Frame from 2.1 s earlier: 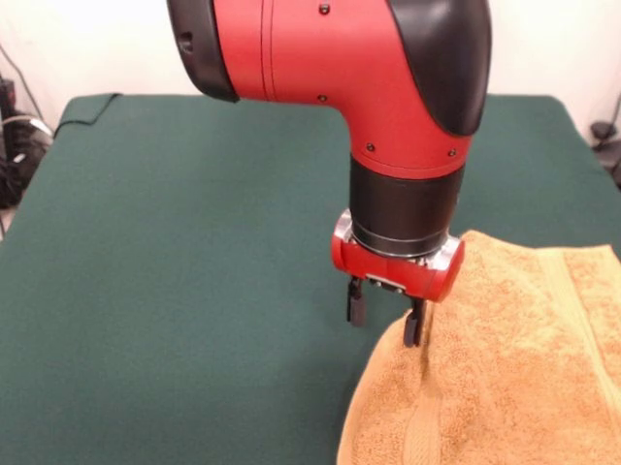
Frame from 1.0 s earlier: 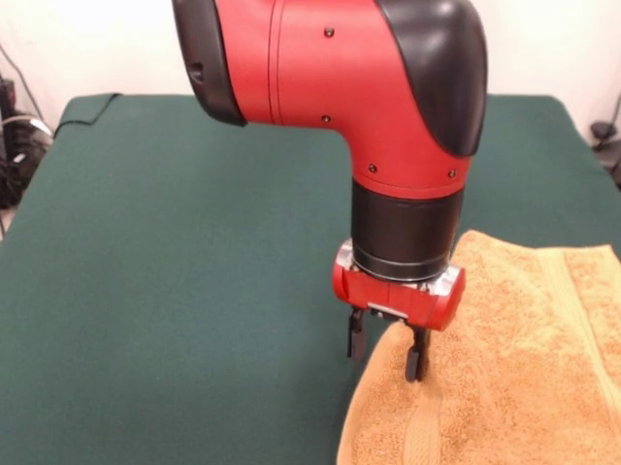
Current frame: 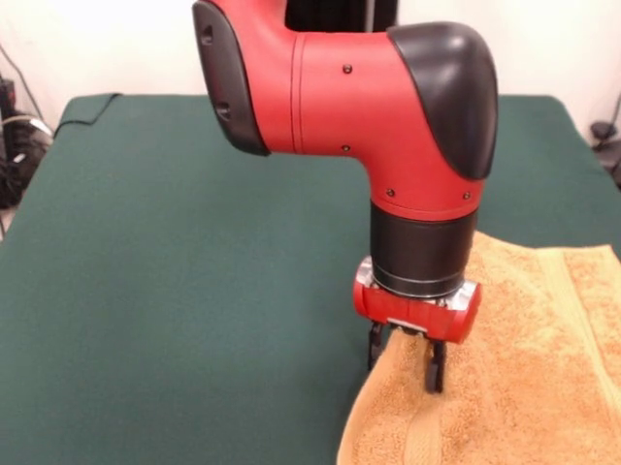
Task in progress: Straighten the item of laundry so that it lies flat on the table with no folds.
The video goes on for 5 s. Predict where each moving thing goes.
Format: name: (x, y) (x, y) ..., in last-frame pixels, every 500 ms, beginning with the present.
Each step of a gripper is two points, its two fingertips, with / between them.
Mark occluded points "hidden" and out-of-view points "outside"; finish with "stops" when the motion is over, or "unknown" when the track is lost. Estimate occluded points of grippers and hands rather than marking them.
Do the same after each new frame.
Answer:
orange towel: (509, 376) (512, 377) (514, 378) (514, 378) (512, 377) (510, 377) (510, 376) (493, 373) (469, 368) (453, 364) (435, 359)
gripper: (425, 391)/(383, 376) (429, 391)/(408, 384) (433, 389)/(429, 388) (454, 396)/(410, 382) (440, 398)/(397, 383) (413, 391)/(413, 391) (412, 390)/(412, 390) (373, 375)/(373, 375) (337, 352)/(337, 352) (313, 333)/(313, 333) (301, 323)/(301, 323)

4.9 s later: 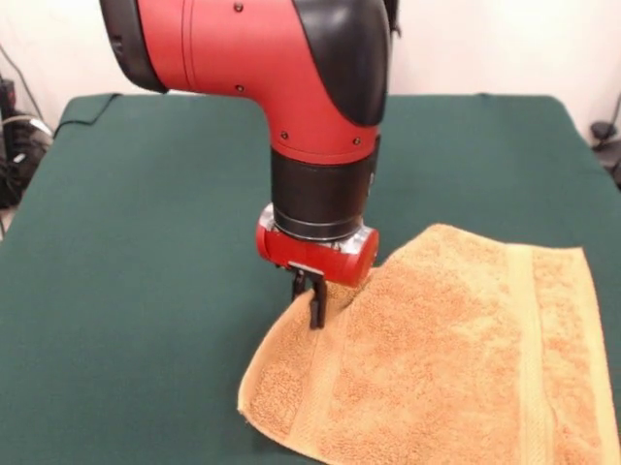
orange towel: (442, 360) (404, 355) (339, 347) (321, 344) (323, 342) (323, 342) (324, 339) (324, 337) (322, 334) (318, 328) (316, 325)
gripper: (305, 325)/(305, 325) (271, 310)/(271, 310) (207, 291)/(207, 291) (191, 284)/(191, 284) (195, 281)/(195, 281) (196, 281)/(196, 281) (200, 274)/(200, 274) (200, 272)/(200, 272) (197, 262)/(197, 262) (204, 249)/(204, 249) (200, 247)/(200, 247)

